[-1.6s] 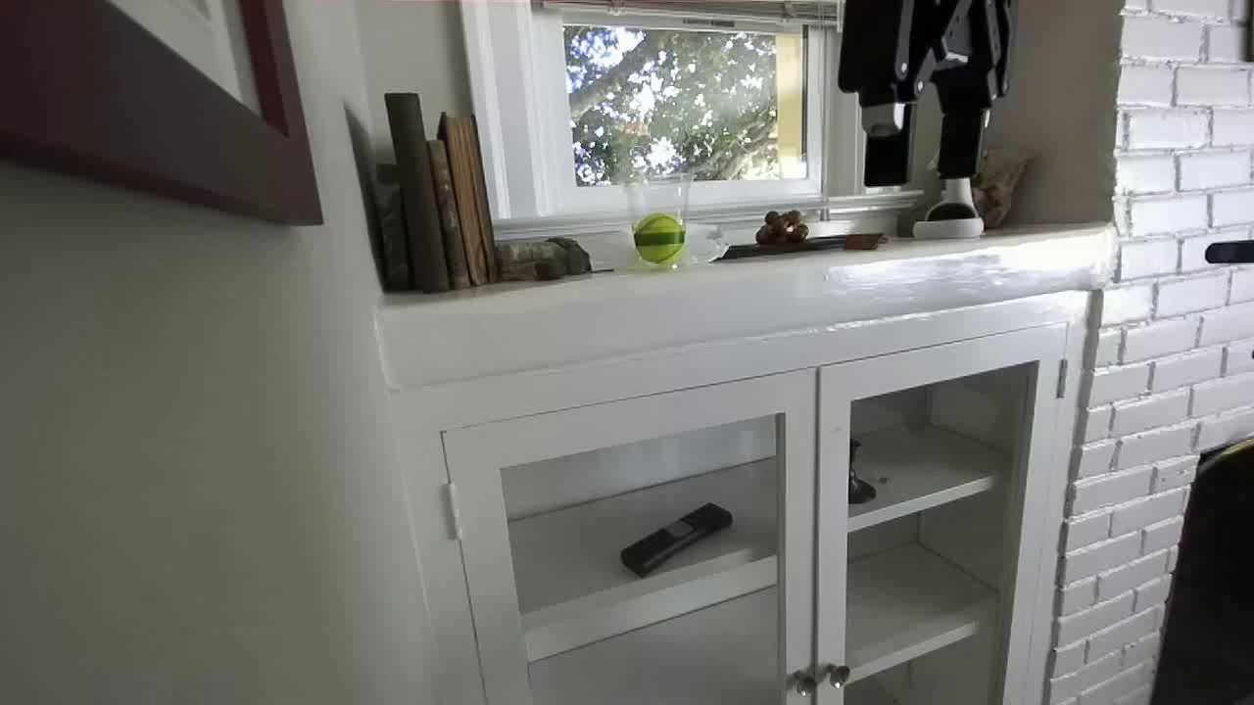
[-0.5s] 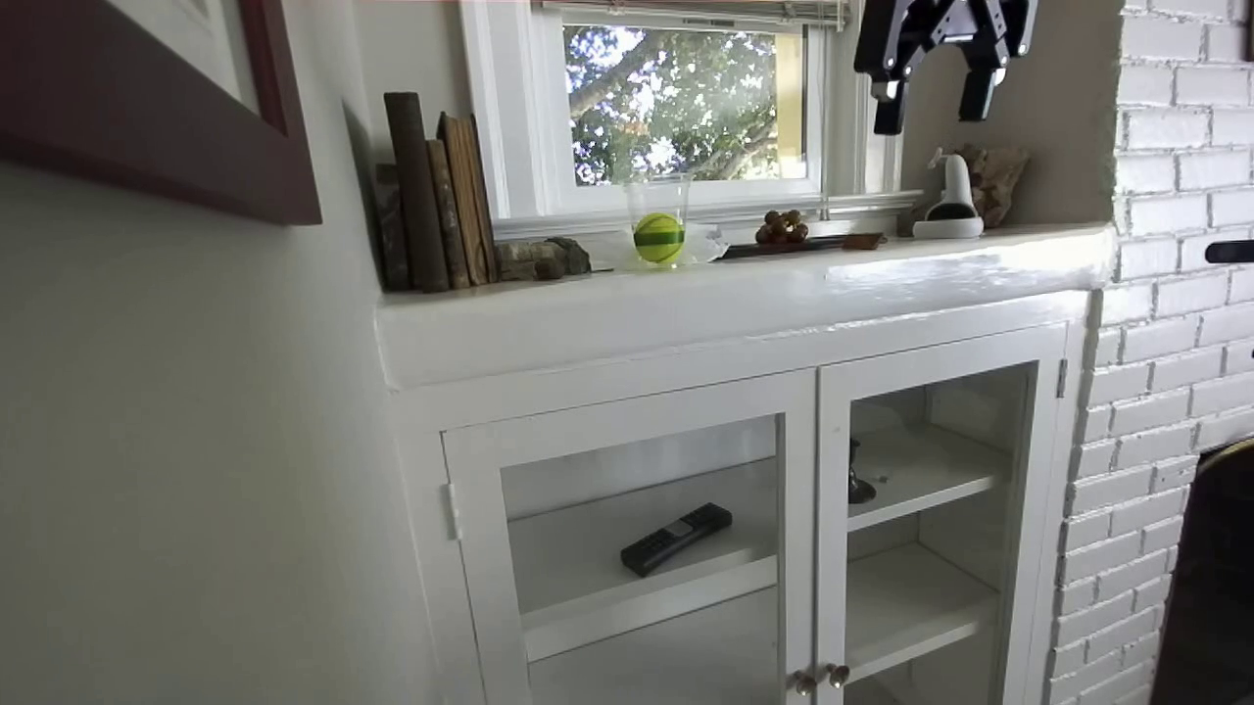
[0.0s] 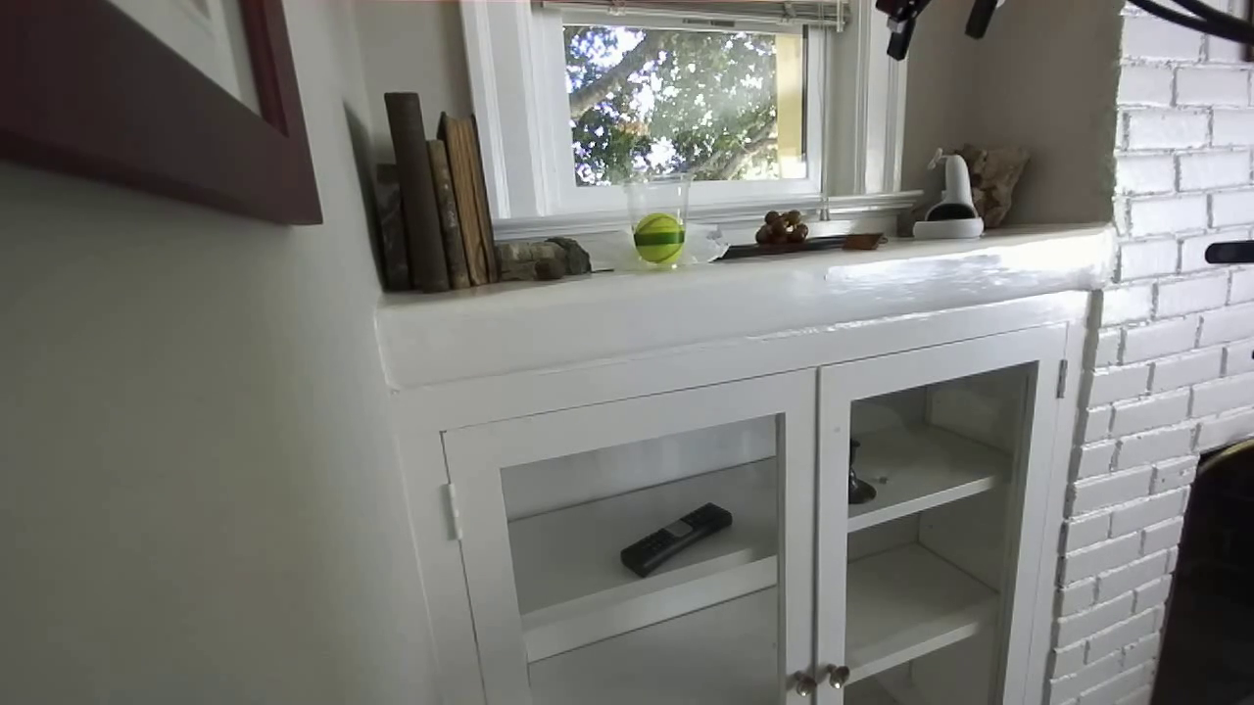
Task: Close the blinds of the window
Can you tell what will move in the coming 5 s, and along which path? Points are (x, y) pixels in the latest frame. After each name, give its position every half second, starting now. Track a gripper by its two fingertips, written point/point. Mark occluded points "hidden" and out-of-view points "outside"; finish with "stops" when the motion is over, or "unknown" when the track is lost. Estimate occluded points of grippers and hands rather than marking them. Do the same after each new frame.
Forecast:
gripper: (967, 40)/(896, 60) (964, 41)/(894, 61) (971, 40)/(903, 51) (933, 39)/(874, 43) (883, 54)/(830, 53) (866, 75)/(815, 73) (865, 77)/(815, 75) (857, 84)/(808, 81) (833, 92)/(793, 90) (816, 93)/(801, 92) (807, 92)/(806, 92)

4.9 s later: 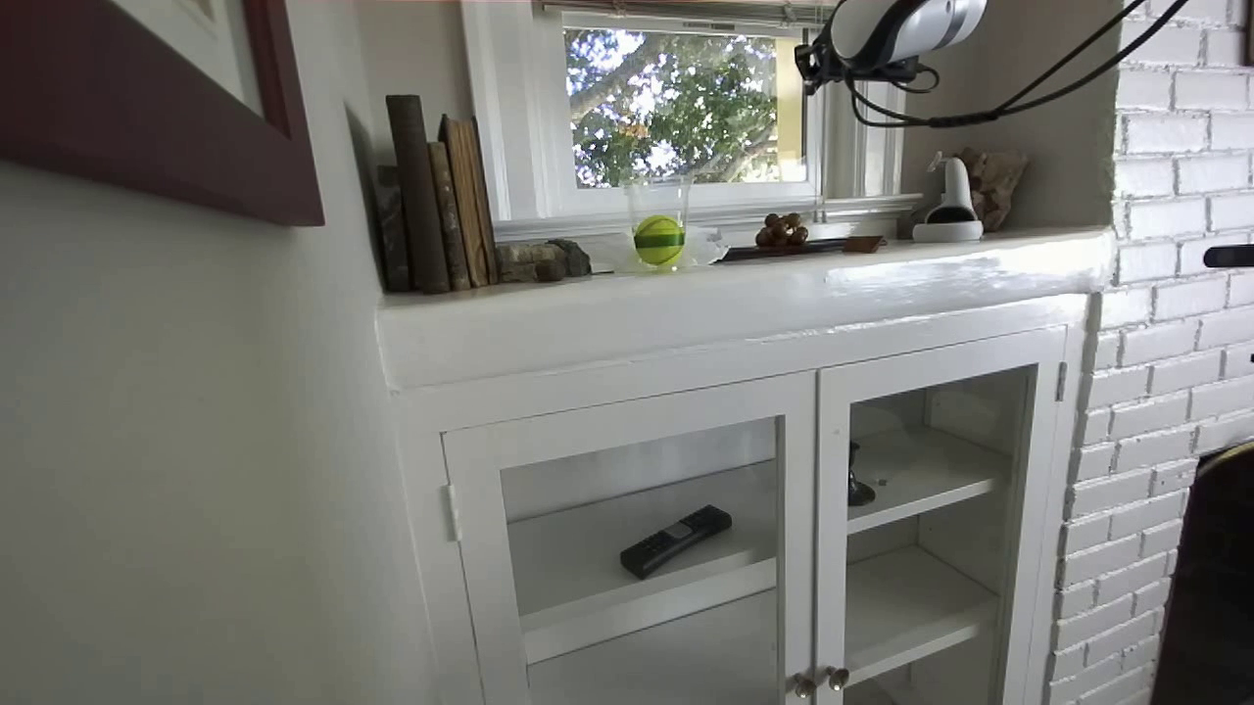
white window blinds: (690, 12) (690, 10) (690, 8) (690, 5) (690, 12) (690, 24) (690, 26) (690, 24) (690, 22) (690, 34) (691, 50)
white pull cord with tassel: (819, 112) (778, 107) (736, 102) (705, 99) (699, 93) (724, 70) (727, 61) (709, 64) (691, 68) (703, 63) (727, 55)
gripper: (807, 92)/(806, 92) (795, 88)/(794, 88) (726, 75)/(725, 75) (687, 60)/(686, 59) (688, 59)/(687, 59) (724, 3)/(723, 2) outside (684, 6)/(683, 5) (675, 9)/(674, 8) outside outside

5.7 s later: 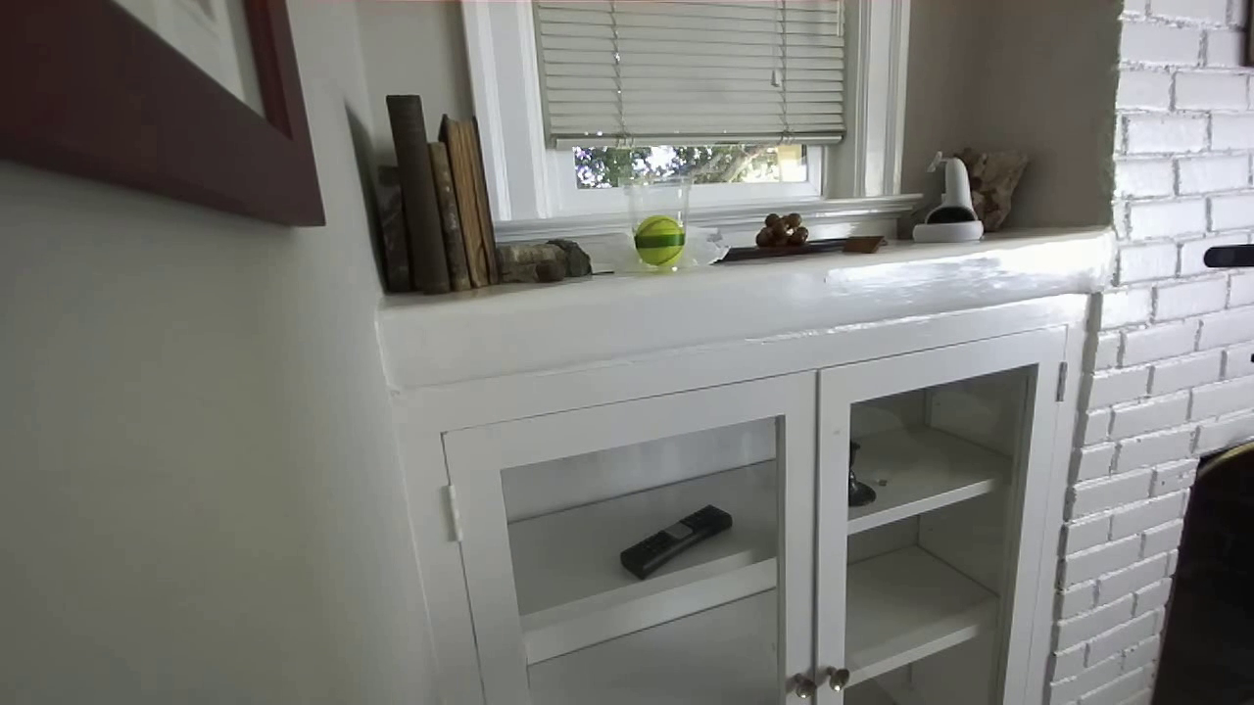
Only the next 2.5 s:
white pull cord with tassel: (774, 43) (790, 34) (793, 36) (804, 45) stops

